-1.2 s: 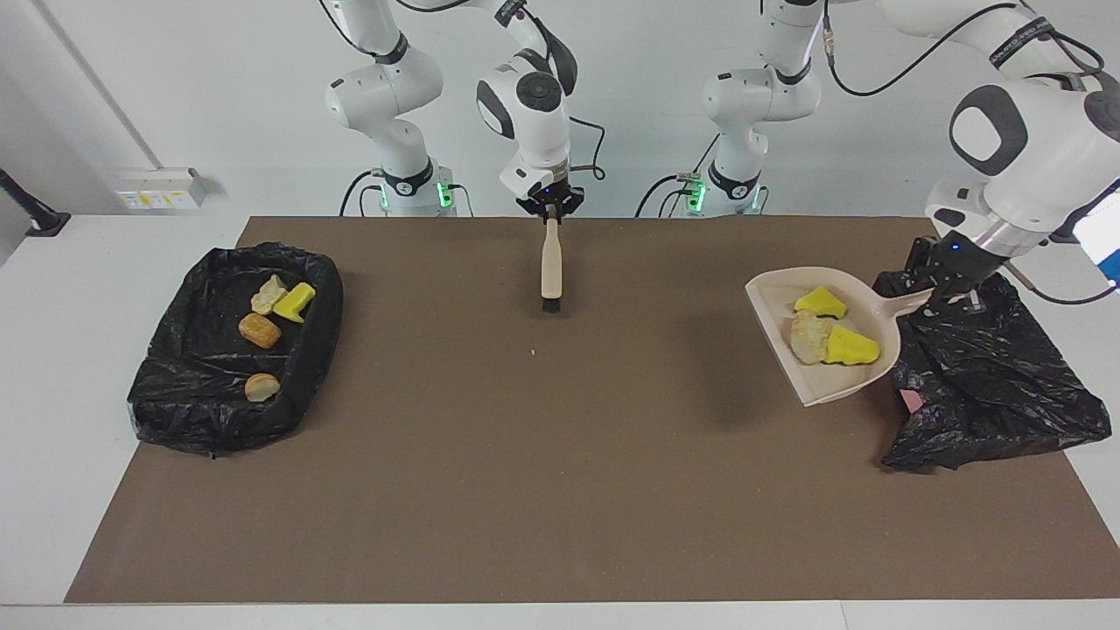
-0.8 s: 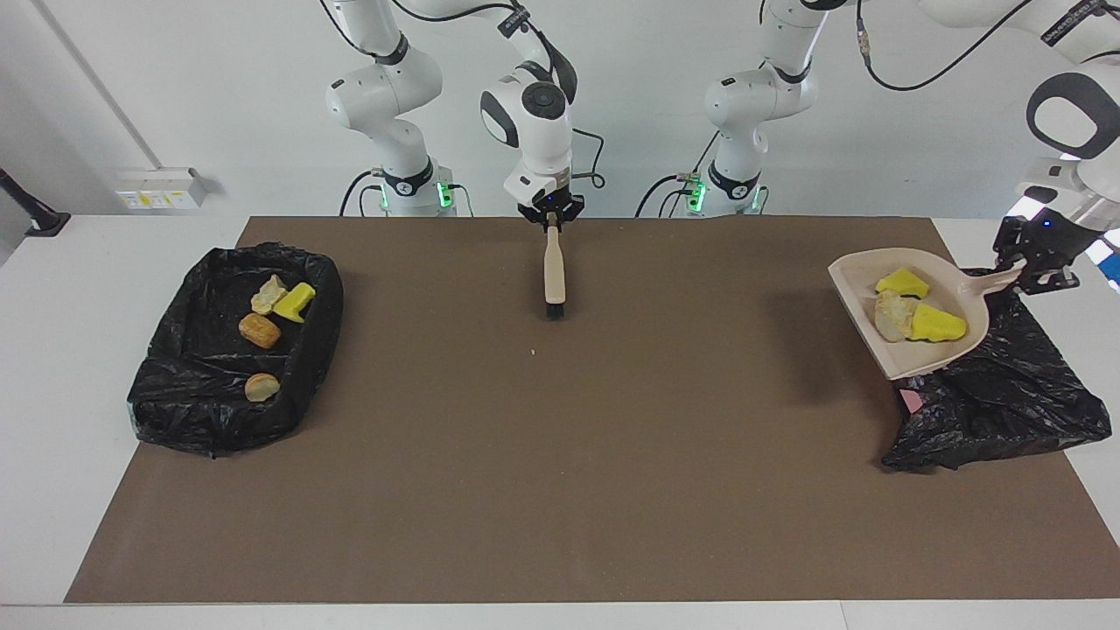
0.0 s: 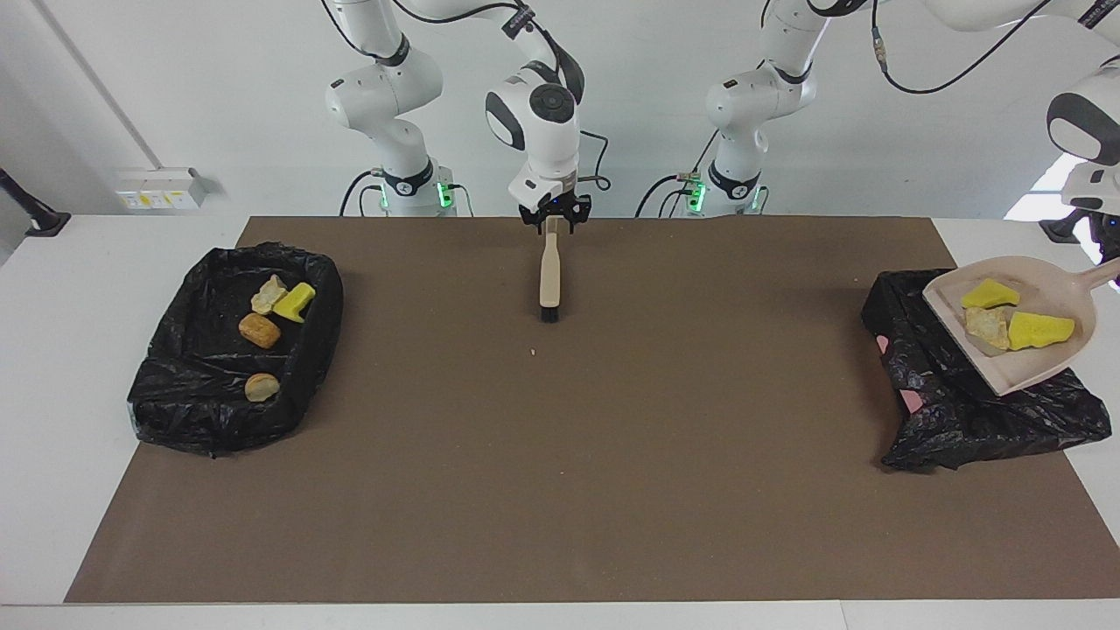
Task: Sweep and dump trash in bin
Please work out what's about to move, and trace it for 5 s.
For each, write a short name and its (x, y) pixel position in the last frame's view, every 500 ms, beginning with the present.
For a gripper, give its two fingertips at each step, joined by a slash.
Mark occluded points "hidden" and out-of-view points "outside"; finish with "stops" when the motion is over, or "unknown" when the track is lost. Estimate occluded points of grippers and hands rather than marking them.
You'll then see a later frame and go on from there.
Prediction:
beige dustpan: (1017, 320) (1051, 314) (1064, 309) (1017, 320) (944, 343) (897, 355) (810, 359) (694, 365) (626, 384) (608, 401) (602, 412)
smaller yellow sponge piece: (989, 294) (974, 315) (967, 328) (968, 329) hidden hidden (968, 329) stops
larger yellow sponge piece: (1039, 329) (1022, 341) (1017, 352) (1025, 357) stops
tan bread piece: (987, 327) (950, 337) (929, 343) (929, 343) hidden hidden (929, 343) stops
robot's left gripper: (1114, 265)/outside outside outside (1086, 236)/(1105, 248) (987, 259)/(1008, 266) (923, 271)/(943, 277) (812, 279)/(830, 283) (695, 282)/(712, 284) (597, 316)/(613, 317) (593, 330)/(609, 331) (587, 345)/(603, 345)
robot's right gripper: (541, 232)/(571, 231) (514, 230)/(560, 227) (426, 230)/(477, 229) (360, 235)/(415, 233) (296, 236)/(355, 239) (250, 220)/(311, 225) (242, 212)/(303, 217) (248, 193)/(312, 196) stops

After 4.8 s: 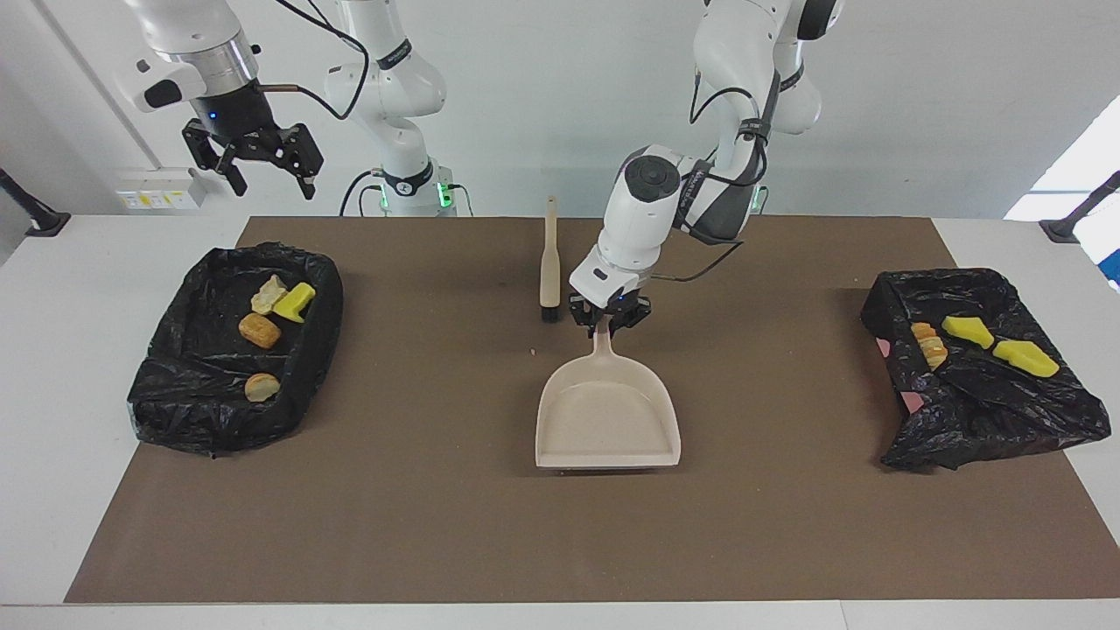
beige dustpan: (607, 406) (596, 418) (585, 420) stops
robot's left gripper: (590, 335)/(606, 336) (580, 351)/(596, 352) (569, 352)/(608, 354) (625, 344)/(675, 343) (731, 318)/(786, 326) (815, 292)/(874, 307) (858, 275)/(917, 286) (862, 252)/(921, 258) (862, 244)/(923, 250) stops

